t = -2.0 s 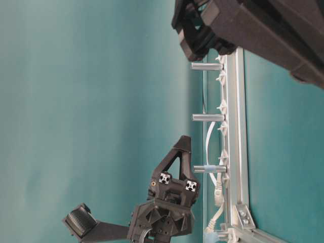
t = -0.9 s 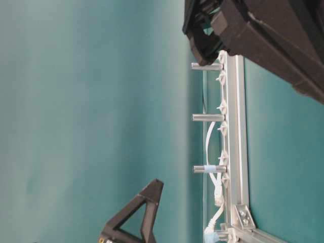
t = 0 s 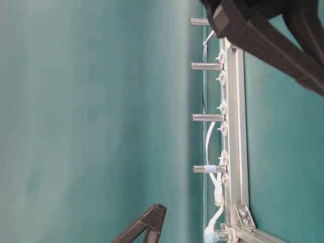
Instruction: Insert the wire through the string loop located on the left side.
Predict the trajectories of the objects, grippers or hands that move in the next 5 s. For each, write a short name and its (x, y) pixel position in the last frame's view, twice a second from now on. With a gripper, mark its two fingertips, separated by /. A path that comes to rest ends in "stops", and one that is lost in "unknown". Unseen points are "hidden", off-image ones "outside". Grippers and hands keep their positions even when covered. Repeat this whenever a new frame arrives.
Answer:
left gripper: (157, 204)/(164, 207) (158, 217)/(168, 222) (164, 224)/(174, 235) (166, 225)/(177, 238) (169, 227)/(179, 239) (173, 230)/(183, 241) (176, 232)/(184, 242) (178, 233)/(185, 242) (180, 235)/(187, 242) (182, 238)/(188, 242) (184, 239)/(190, 242)

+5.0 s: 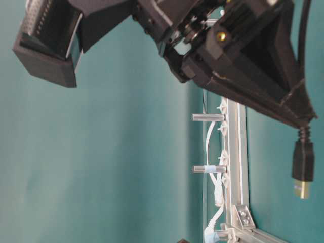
black USB cable: (303, 117) (294, 116) (288, 114) (288, 114) (288, 114) (292, 113) (297, 112) (303, 114) (309, 133) (316, 151) (320, 169)
right gripper: (303, 126)/(312, 119) (293, 130)/(302, 123) (287, 132)/(296, 125) (287, 131)/(296, 125) (287, 131)/(296, 125) (290, 129)/(300, 122) (296, 126)/(305, 119) (300, 123)/(309, 116) outside outside outside

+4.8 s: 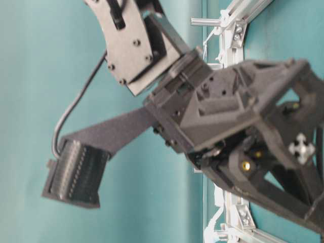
black USB cable: (320, 162) (320, 179) (320, 192) stops

